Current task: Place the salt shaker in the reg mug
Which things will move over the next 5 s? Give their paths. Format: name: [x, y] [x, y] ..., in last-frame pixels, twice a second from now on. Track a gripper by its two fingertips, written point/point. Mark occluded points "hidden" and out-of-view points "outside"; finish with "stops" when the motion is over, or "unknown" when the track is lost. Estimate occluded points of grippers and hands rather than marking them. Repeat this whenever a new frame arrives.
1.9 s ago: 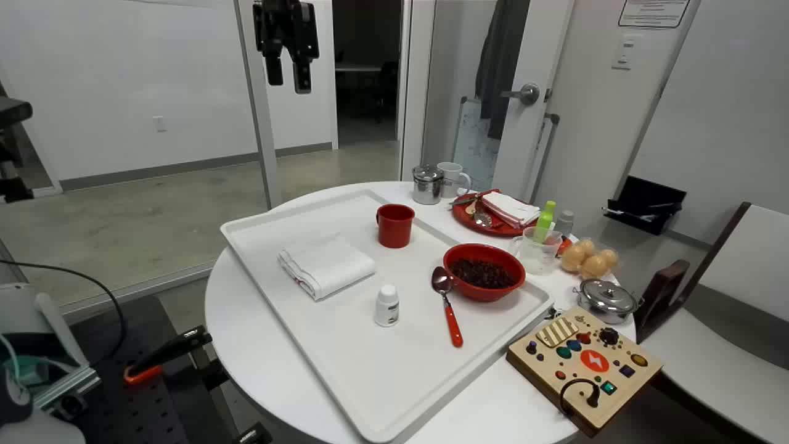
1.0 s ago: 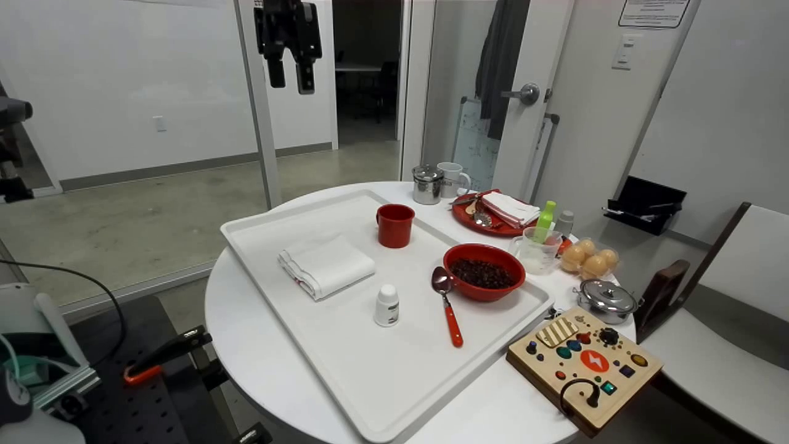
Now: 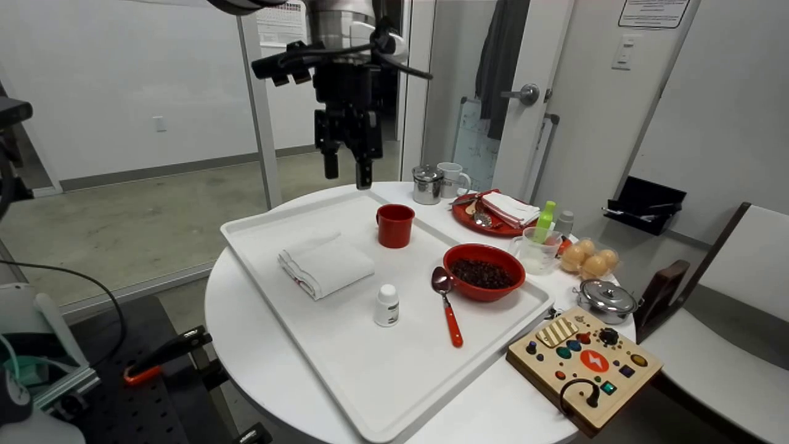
white salt shaker: [387, 306] [387, 306] [387, 306] [387, 306] [387, 306] [387, 306] [389, 307] [393, 288] [382, 202] [364, 152] [372, 141]
gripper: [364, 188]/[335, 178] [383, 241]/[355, 224] [398, 277]/[371, 257] [400, 301]/[373, 279] [394, 312]/[368, 289] [394, 312]/[370, 291] [395, 303]/[383, 294] [397, 283]/[386, 276] [387, 191]/[374, 188] [367, 137]/[353, 137] [377, 122]/[363, 122]

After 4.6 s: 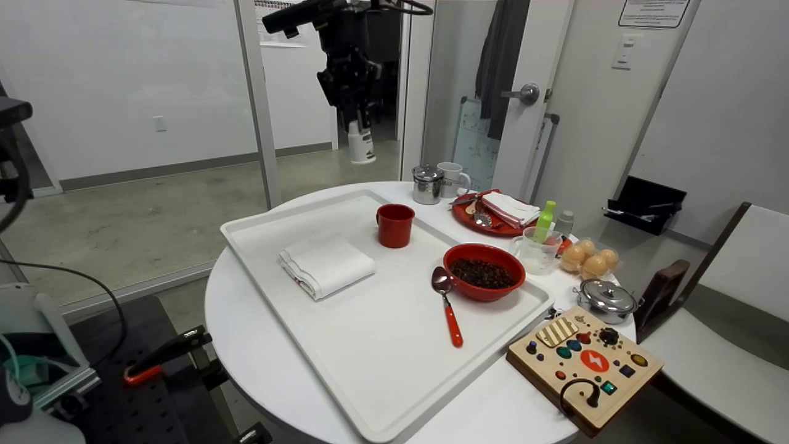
white salt shaker: [360, 142] [375, 141] [389, 141] [397, 141] [390, 172] [382, 197] [383, 185] [387, 171] [393, 174] [403, 187] [408, 195]
gripper: [366, 132]/[353, 132] [380, 120]/[367, 120] [402, 124]/[389, 124] [403, 134]/[391, 133] [398, 168]/[386, 167] [386, 200]/[374, 198] [388, 178]/[376, 176] [392, 162]/[380, 161] [399, 167]/[387, 166] [407, 178]/[396, 177] [415, 197]/[404, 196]

